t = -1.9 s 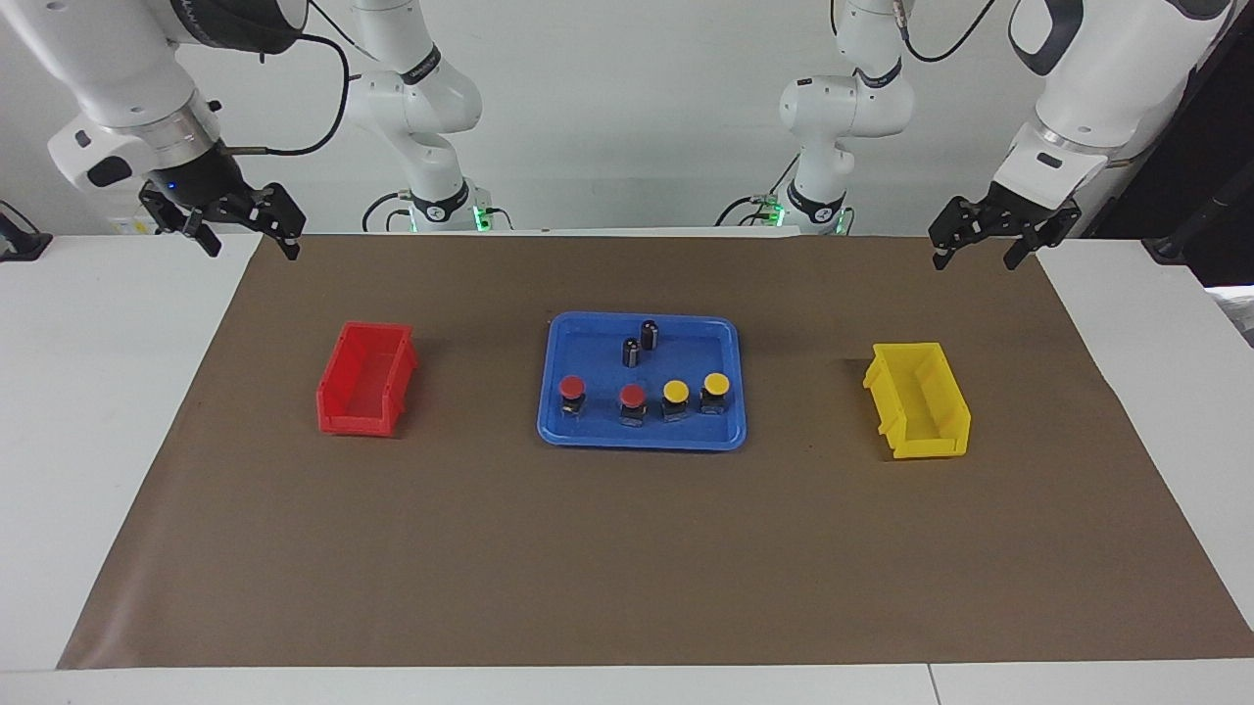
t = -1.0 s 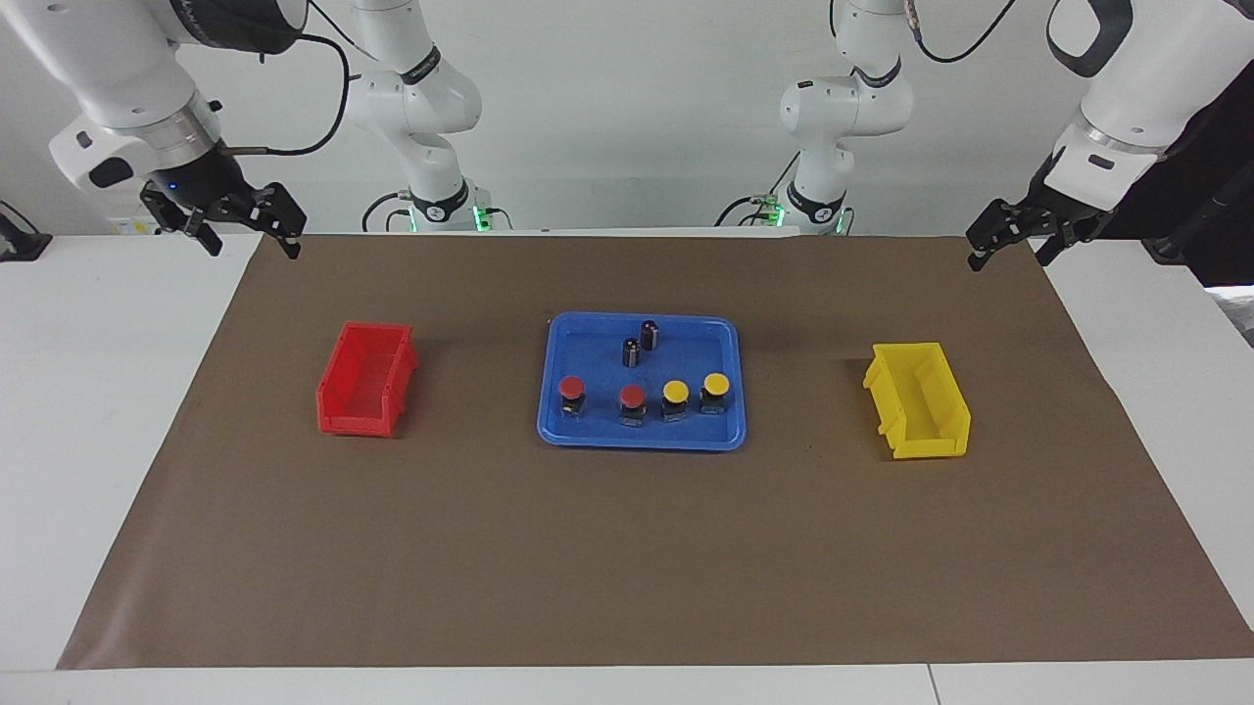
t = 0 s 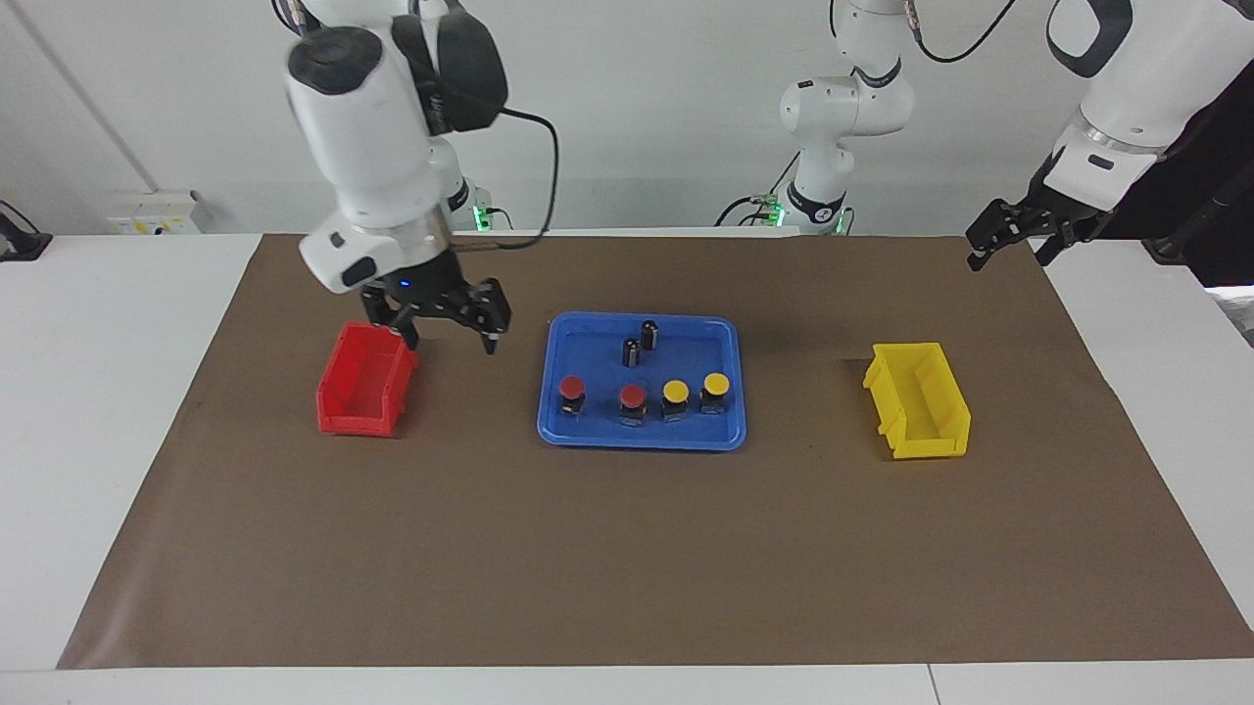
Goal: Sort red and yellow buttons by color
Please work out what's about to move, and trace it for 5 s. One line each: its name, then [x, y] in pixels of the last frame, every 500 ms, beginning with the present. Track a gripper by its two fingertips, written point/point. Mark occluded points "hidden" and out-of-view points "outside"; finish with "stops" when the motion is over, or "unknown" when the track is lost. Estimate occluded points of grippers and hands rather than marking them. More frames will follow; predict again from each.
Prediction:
red button: [572, 396] [572, 396] [572, 396] [572, 396] [572, 396] [565, 392] [546, 382] [436, 362] [359, 352] [362, 356] [367, 362]
robot's left gripper: [978, 265]/[1041, 260] [978, 265]/[1041, 260] [978, 265]/[1041, 260] [978, 265]/[1041, 260] [978, 265]/[1041, 260] [978, 265]/[1041, 260] [975, 265]/[1039, 260] [972, 266]/[1035, 261] [831, 308]/[889, 304] [726, 360]/[773, 351] [703, 390]/[744, 379]
robot's right gripper: [415, 344]/[486, 348] [523, 393]/[584, 397] [531, 397]/[588, 400] [536, 397]/[591, 399] [546, 394]/[594, 396] [552, 395]/[585, 396] [552, 390]/[576, 391] [406, 355]/[436, 356] [334, 353]/[362, 350] [340, 352]/[366, 349] [354, 362]/[379, 360]

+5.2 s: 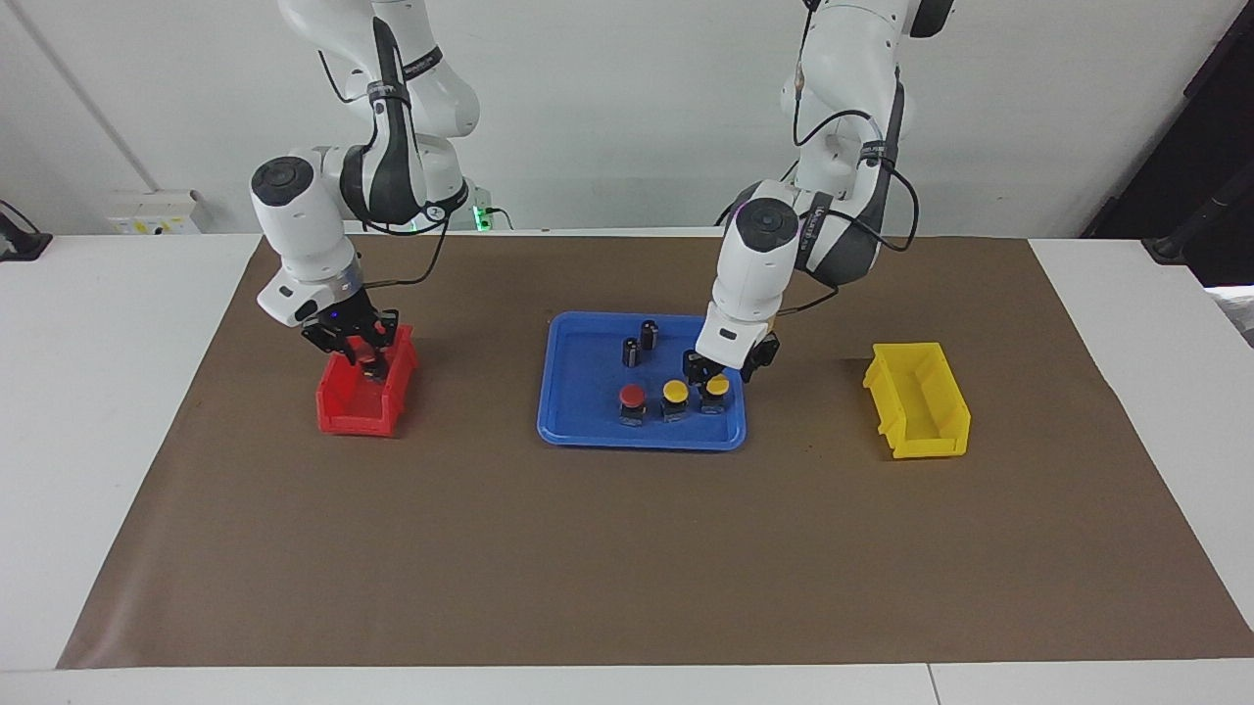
red button: [633, 403] [633, 403] [633, 403] [633, 403] [633, 403] [633, 403] [633, 403] [633, 403] [613, 403] [584, 402] [438, 387]
yellow button: [715, 394] [720, 392] [805, 368] [900, 366] [920, 370] [918, 371] [911, 375] stops
robot's left gripper: [697, 393]/[737, 382] [702, 393]/[723, 385] [775, 366]/[798, 357] [897, 360]/[920, 353] [943, 370]/[963, 360] [915, 371]/[933, 363] [899, 377]/[920, 368] [899, 377]/[923, 367] [922, 365]/[956, 352] [956, 285]/[1023, 285] [898, 306]/[962, 302]
robot's right gripper: [356, 361]/[381, 359] [344, 358]/[382, 354] [342, 346]/[398, 341] [559, 368]/[613, 371] [599, 397]/[648, 399] [603, 399]/[648, 402] [607, 401]/[649, 404] [609, 401]/[646, 403] [614, 402]/[642, 403] [597, 402]/[623, 403] [385, 364]/[415, 365]

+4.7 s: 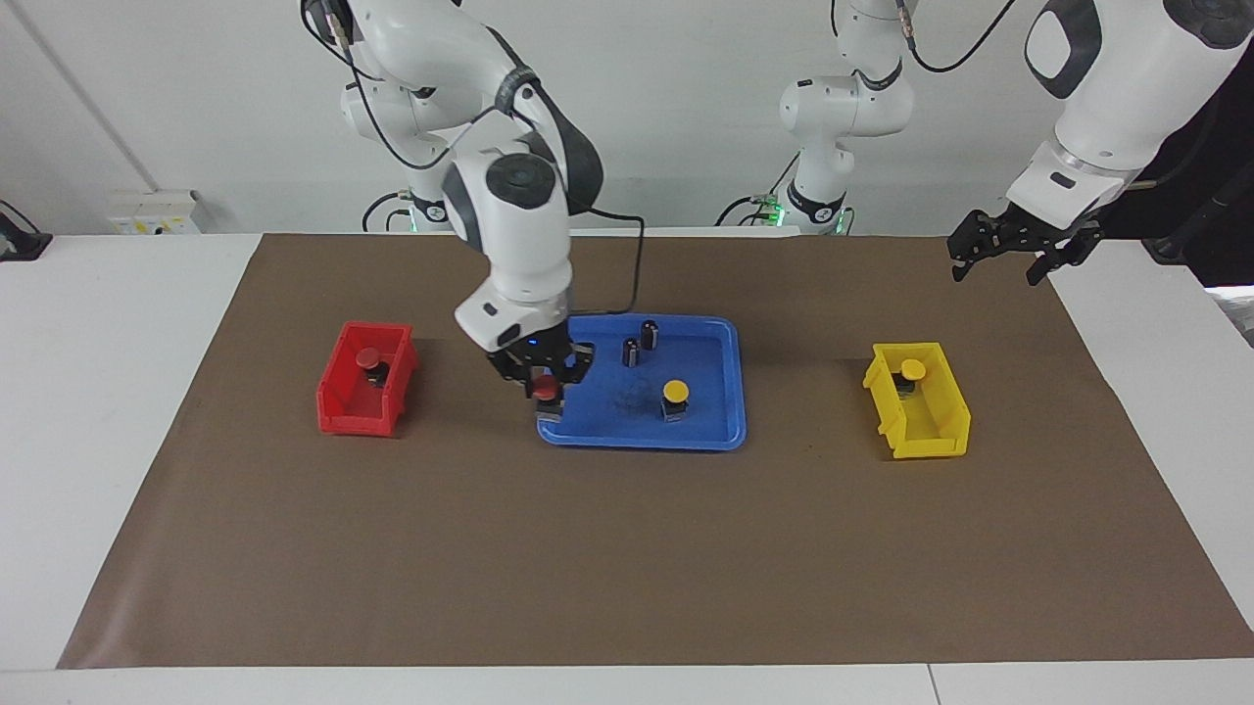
red button: [547, 398] [380, 381] [350, 391] [357, 394] stops
yellow button: [674, 400] [674, 400] [674, 400] [674, 400] [674, 400] [688, 387] [737, 373] [899, 381] [919, 392] [930, 403] [925, 409]
robot's left gripper: [962, 276]/[1031, 279] [814, 327]/[875, 321] [665, 370]/[718, 360] [652, 392]/[703, 381] [656, 401]/[697, 392] [666, 404]/[688, 398] [727, 370]/[751, 362] [908, 378]/[933, 372] [941, 396]/[965, 394] [929, 405]/[952, 403] [921, 410]/[952, 407]
robot's right gripper: [528, 393]/[555, 395] [347, 369]/[377, 369] [321, 387]/[349, 385] [334, 386]/[361, 385] [336, 388]/[363, 386] [345, 395]/[371, 393] [349, 396]/[374, 394] [345, 397]/[378, 394] [329, 385]/[364, 382] [260, 306]/[331, 303] [216, 247]/[290, 248]

